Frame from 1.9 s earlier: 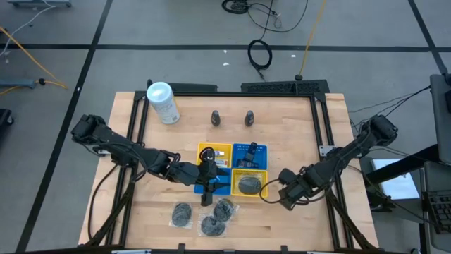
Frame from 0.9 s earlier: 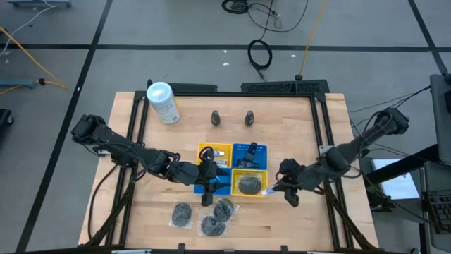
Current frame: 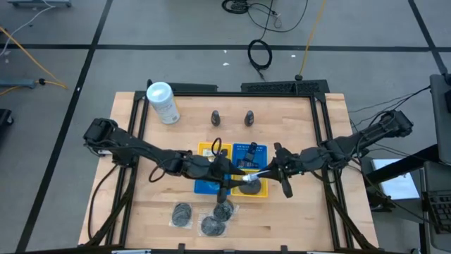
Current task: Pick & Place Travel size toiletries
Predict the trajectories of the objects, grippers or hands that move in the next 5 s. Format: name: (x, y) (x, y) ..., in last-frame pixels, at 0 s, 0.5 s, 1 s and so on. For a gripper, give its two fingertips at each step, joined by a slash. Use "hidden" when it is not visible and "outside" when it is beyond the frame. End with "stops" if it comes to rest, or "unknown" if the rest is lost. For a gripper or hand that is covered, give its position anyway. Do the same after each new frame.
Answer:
small white toiletry tube: (255, 175) (254, 174) (254, 174) (254, 175) (250, 171) (232, 163) (217, 159) stops
robot's left gripper: (247, 174)/(247, 182) (250, 174)/(250, 182) (251, 177)/(251, 179) (251, 178)/(251, 181) (247, 175)/(247, 177) (228, 162)/(229, 164) (209, 154)/(210, 156) (209, 153)/(210, 155) stops

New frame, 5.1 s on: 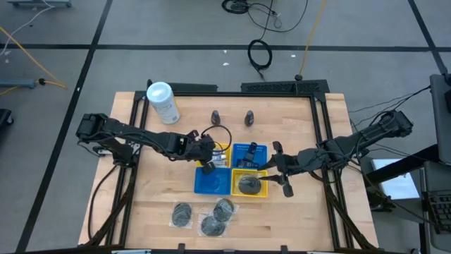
dark gray roll-on deodorant: (249, 119) (249, 119) (249, 119) (249, 119) (249, 119) (249, 119) (249, 119) (250, 122) (250, 126) (250, 130) (250, 131)
robot's left gripper: (211, 149)/(214, 154) (218, 138)/(221, 142) (224, 139)/(227, 143) (224, 139)/(227, 143) (224, 139)/(227, 143) (224, 139)/(227, 143) (224, 139)/(227, 143) (224, 139)/(227, 143) (226, 138)/(229, 142) (235, 134)/(238, 139) (238, 132)/(241, 138)
robot's right gripper: (259, 178)/(258, 170) (255, 141)/(258, 135) (254, 120)/(257, 115) (248, 117)/(252, 111) (244, 118)/(250, 109) (242, 118)/(248, 110) (244, 117)/(247, 112) (244, 114)/(248, 109) (248, 121)/(250, 114) (249, 128)/(251, 121) (249, 130)/(250, 123)

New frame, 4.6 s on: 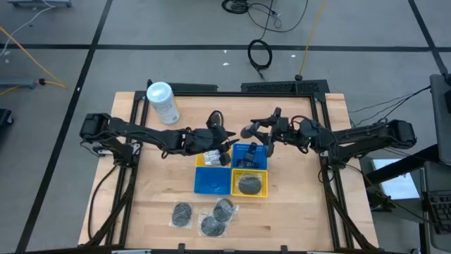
dark gray roll-on deodorant: (250, 131) (250, 131) (250, 131) (250, 131) (250, 131) (250, 132) (250, 133) (244, 136) (224, 149) (216, 173) (215, 176)
robot's left gripper: (237, 134)/(239, 139) (239, 132)/(241, 138) (239, 127)/(245, 142) (247, 125)/(254, 141) (251, 122)/(259, 138) (251, 125)/(256, 133) (251, 128)/(255, 136) (245, 131)/(249, 139) (219, 146)/(222, 154) (211, 177)/(213, 186) (211, 176)/(213, 184)
robot's right gripper: (249, 129)/(251, 121) (249, 130)/(250, 123) (249, 130)/(250, 123) (249, 130)/(250, 122) (248, 130)/(250, 123) (249, 130)/(250, 122) (248, 131)/(250, 123) (248, 132)/(252, 117) (249, 142)/(251, 125) (250, 154)/(250, 138) (255, 183)/(252, 165)

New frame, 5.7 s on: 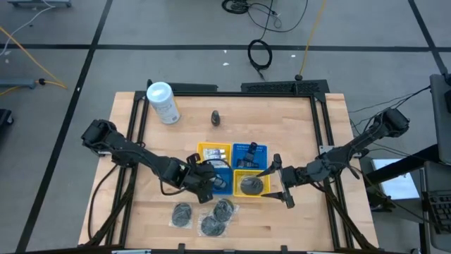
round gray sponge in clear wrapper: (182, 214) (182, 214) (182, 214) (182, 215) (182, 217) (182, 219) (183, 221) (186, 220) (198, 207) (217, 187) (235, 167)
robot's left gripper: (211, 172)/(214, 182) (206, 191)/(207, 198) (192, 203)/(193, 210) (188, 205)/(190, 212) (188, 205)/(189, 212) (187, 209)/(188, 213) (187, 212)/(187, 212) (189, 213)/(189, 213) (202, 205)/(202, 205) (215, 178)/(215, 178) (228, 157)/(228, 157)

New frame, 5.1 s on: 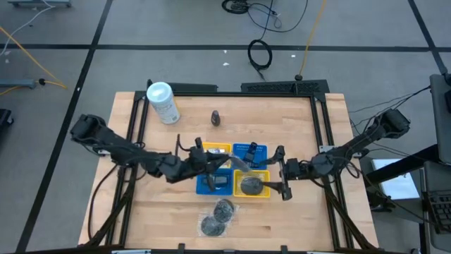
round gray sponge in clear wrapper: (239, 163) (242, 162) (246, 161) (249, 160) (252, 160) (251, 160) (252, 161) (254, 174) (253, 178) (253, 182) (253, 183)
robot's left gripper: (231, 156)/(231, 156) (241, 154)/(241, 154) (242, 154)/(242, 154) (242, 154)/(242, 154) (242, 154)/(242, 155) (242, 153)/(242, 156) (240, 152)/(243, 164) stops
robot's right gripper: (260, 183)/(258, 165) (256, 172)/(256, 155) (250, 168)/(251, 152) (249, 169)/(250, 153) (249, 162)/(249, 160) (249, 162)/(249, 161) (250, 163)/(250, 162) (255, 176)/(255, 175) (256, 184)/(256, 183) stops

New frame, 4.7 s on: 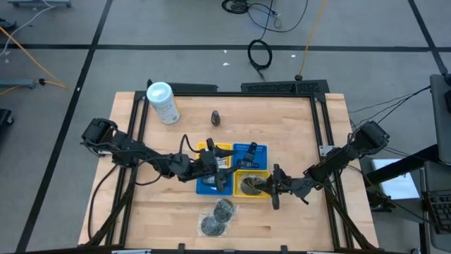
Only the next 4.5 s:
robot's left gripper: (239, 152)/(242, 165) (239, 152)/(242, 165) (239, 152)/(242, 165) (239, 155)/(242, 168) (232, 190)/(230, 203) (219, 205)/(217, 218) (219, 210)/(218, 223) (221, 214)/(221, 227) (221, 213)/(220, 225) (220, 215)/(220, 223)
robot's right gripper: (255, 186)/(255, 185) (255, 187)/(255, 184) (254, 189)/(255, 183) (253, 190)/(253, 179) (255, 197)/(253, 186) stops

